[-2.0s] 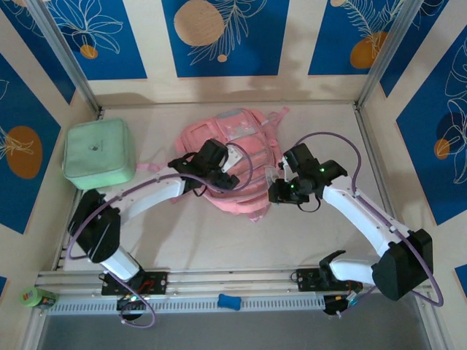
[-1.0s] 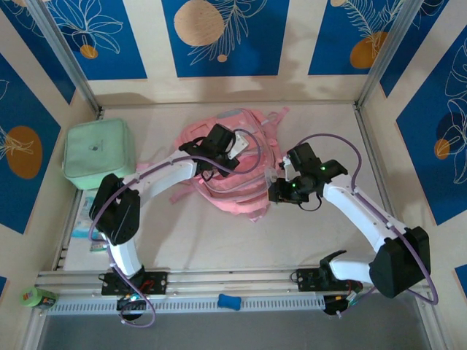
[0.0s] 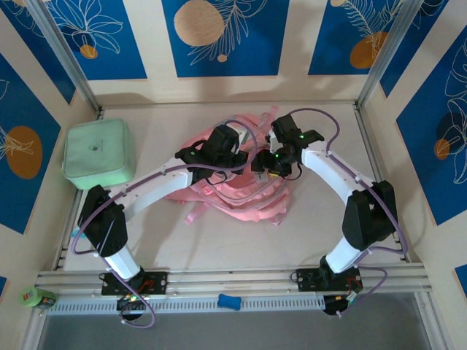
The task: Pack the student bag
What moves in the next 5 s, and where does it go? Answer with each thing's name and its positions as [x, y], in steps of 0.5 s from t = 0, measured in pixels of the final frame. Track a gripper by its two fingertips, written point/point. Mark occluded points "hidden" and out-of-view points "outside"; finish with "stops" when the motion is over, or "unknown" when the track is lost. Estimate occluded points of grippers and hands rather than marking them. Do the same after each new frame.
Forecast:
robot's left gripper: [244, 158]/[244, 158] [244, 158]/[244, 159] [243, 157]/[244, 157] [244, 157]/[244, 157] [243, 156]/[244, 156] [234, 162]/[245, 163] [198, 171]/[209, 167] [195, 171]/[206, 166] [190, 178]/[201, 173] stops
robot's right gripper: [256, 170]/[270, 172] [264, 181]/[269, 183] [239, 176]/[241, 177] [251, 171]/[252, 172] [247, 172]/[248, 172] [271, 178]/[278, 180] [241, 199]/[257, 199] [218, 191]/[233, 193] [217, 189]/[229, 194] [229, 190]/[239, 195] [227, 189]/[242, 196]

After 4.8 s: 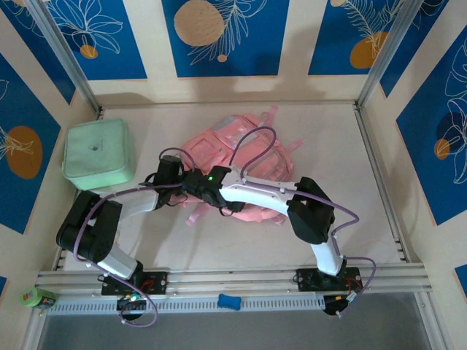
robot's right gripper: [229, 193]/[242, 198] [224, 186]/[242, 196] [233, 192]/[252, 200] [228, 190]/[249, 196] [223, 188]/[246, 197] [242, 200]/[265, 206] [230, 201]/[244, 198] [235, 200]/[246, 196] [237, 199]/[247, 194] [240, 196]/[243, 194] [242, 196]/[242, 196]

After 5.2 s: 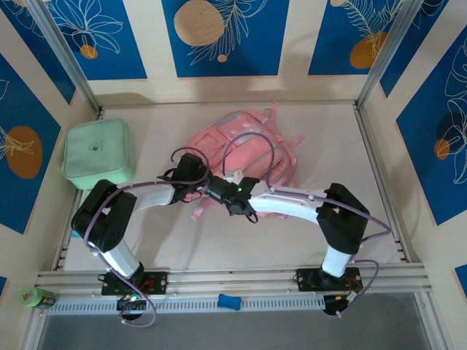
pink backpack: [242, 164] [242, 163] [241, 163] [241, 163] [241, 163] [234, 165] [231, 168] stops
robot's left gripper: [198, 180]/[207, 174] [191, 174]/[201, 169] [217, 183]/[225, 176] [228, 187]/[233, 180] [232, 181]/[232, 181] [216, 180]/[216, 180] [196, 166]/[196, 166] [198, 180]/[206, 171] [210, 187]/[217, 177] [210, 189]/[217, 179] [210, 178]/[210, 178]
robot's right gripper: [245, 197]/[245, 197] [247, 196]/[248, 196] [248, 197]/[248, 197] [247, 196]/[248, 196] [248, 195]/[249, 195] [263, 190]/[263, 190] [238, 195]/[238, 195] [239, 196]/[239, 196] [240, 196]/[241, 196] [240, 196]/[240, 196] [244, 195]/[244, 195]

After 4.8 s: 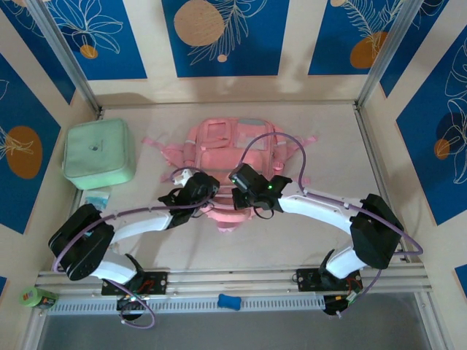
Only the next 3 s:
robot's left gripper: [214, 183]/[215, 181] [196, 175]/[197, 175] [190, 174]/[190, 173] [185, 175]/[191, 170] [141, 172]/[166, 163] [135, 178]/[161, 180] [139, 167]/[164, 169]
robot's right gripper: [242, 195]/[242, 195] [254, 193]/[254, 193] [255, 187]/[255, 187] [262, 180]/[263, 180] [298, 161]/[322, 166] [309, 172]/[333, 178] [296, 166]/[319, 166]

